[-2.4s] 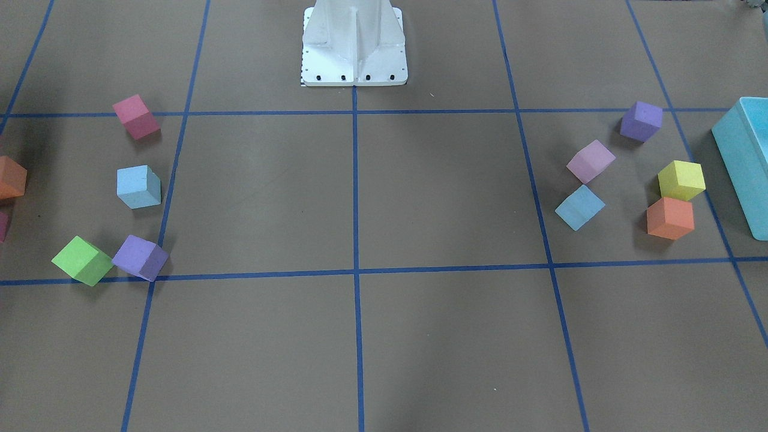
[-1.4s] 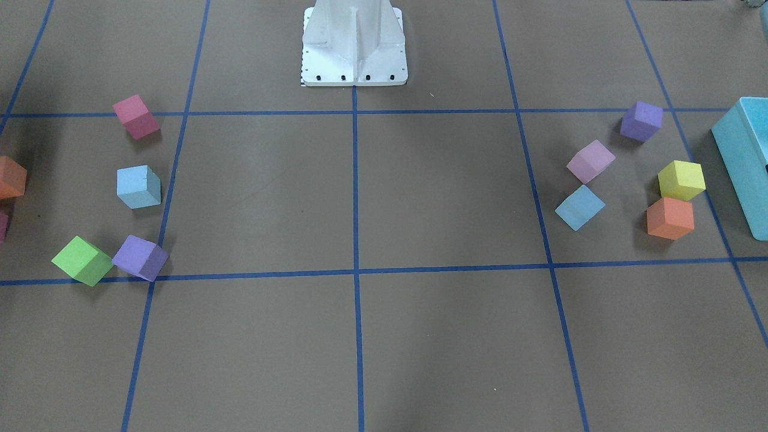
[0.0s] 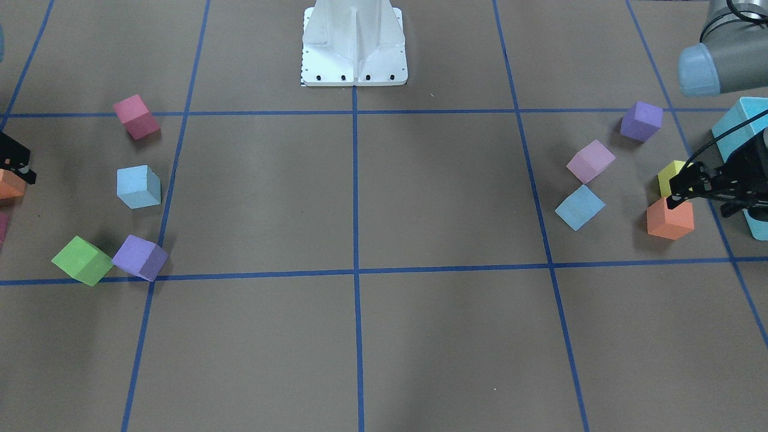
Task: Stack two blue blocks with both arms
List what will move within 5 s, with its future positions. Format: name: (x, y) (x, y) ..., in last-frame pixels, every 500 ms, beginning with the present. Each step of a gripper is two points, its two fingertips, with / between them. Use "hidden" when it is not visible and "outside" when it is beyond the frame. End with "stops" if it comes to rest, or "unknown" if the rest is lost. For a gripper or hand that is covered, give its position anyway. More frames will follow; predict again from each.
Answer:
robot's left gripper: (720, 213)/(670, 205) (689, 215)/(641, 208) (679, 215)/(632, 208) (653, 212)/(609, 206) (645, 210)/(602, 205) (645, 210)/(601, 205) (645, 210)/(602, 205) (645, 210)/(602, 205) (645, 210)/(602, 205) (644, 209)/(601, 205) (633, 207)/(591, 206)
robot's right gripper: (31, 181)/outside (107, 190)/(57, 198) (143, 189)/(96, 192) (151, 189)/(105, 190) (148, 187)/(103, 187) (157, 185)/(112, 185) (160, 183)/(116, 185) (157, 182)/(112, 186) (158, 185)/(114, 189) (157, 189)/(125, 192) (160, 190)/(132, 193)

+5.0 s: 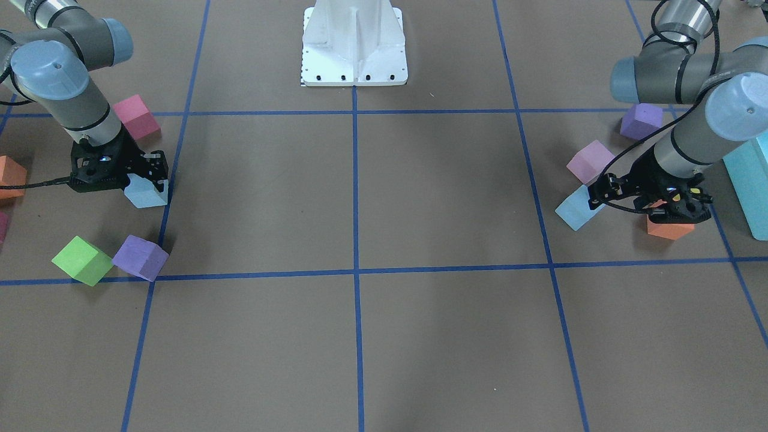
light blue block: (145, 188) (178, 183) (212, 177) (244, 172) (274, 172) (304, 172) (322, 173) (331, 176) (339, 178) stops
robot's left gripper: (633, 207)/(591, 206) (630, 203)/(590, 207) (628, 200)/(591, 208) (615, 196)/(582, 209) (607, 197)/(575, 211) (605, 199)/(575, 215) (595, 202)/(568, 217) (590, 206)/(569, 217) (588, 211)/(570, 221) (582, 211)/(565, 220) (581, 211)/(564, 219)
robot's right gripper: (160, 190)/(132, 193) (173, 191)/(145, 195) (205, 185)/(176, 188) (262, 171)/(232, 173) (307, 168)/(277, 169) (328, 172)/(300, 171) (338, 175)/(310, 173) (347, 177)/(320, 174) (351, 186)/(324, 184) (358, 183)/(330, 182) (359, 182)/(326, 180)

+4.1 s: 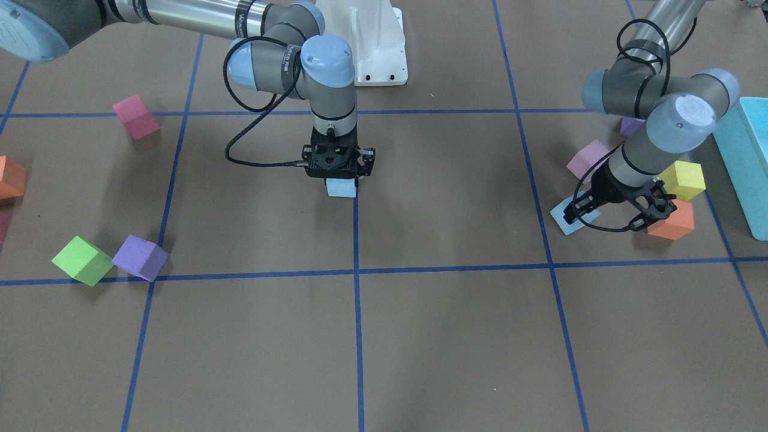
light blue block: (575, 212) (573, 212) (571, 211) (558, 208) (533, 205) (476, 203) (420, 202) (370, 193) (352, 184) (346, 178) (345, 174)
robot's left gripper: (585, 211)/(568, 221) (582, 211)/(564, 220) (581, 210)/(564, 219) (576, 207)/(559, 215) (546, 207)/(524, 213) (498, 209)/(471, 212) (438, 207)/(410, 208) (380, 193)/(354, 193) (364, 185)/(339, 185) (365, 181)/(342, 181) (363, 179)/(340, 178)
robot's right gripper: (354, 186)/(327, 184) (357, 182)/(328, 181) (360, 181)/(326, 180) (349, 174)/(305, 172) (274, 189)/(224, 188) (217, 201)/(166, 202) (161, 206)/(111, 208) (130, 207)/(79, 209) stops

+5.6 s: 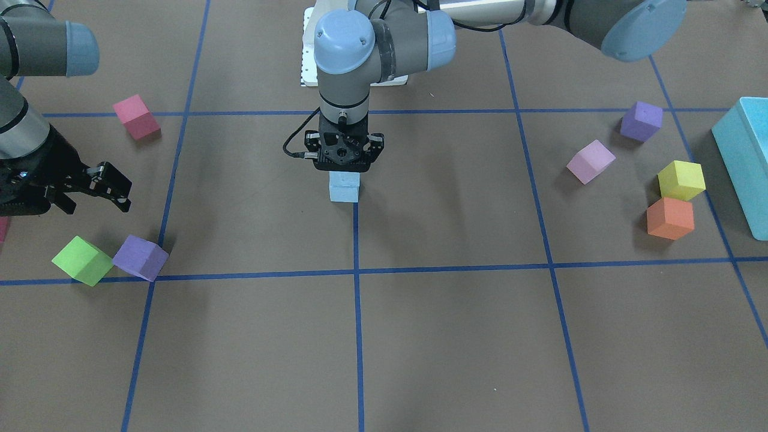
robot's left gripper: (357, 171)/(334, 169) (358, 169)/(330, 168) (367, 164)/(322, 159) (395, 184)/(347, 176) (515, 221)/(461, 211) (699, 230)/(637, 215) outside outside outside outside outside
robot's right gripper: (127, 209)/(75, 211) (127, 209)/(76, 211) (130, 209)/(78, 212) (127, 208)/(76, 211) (60, 219)/(1, 224) outside outside outside outside outside outside

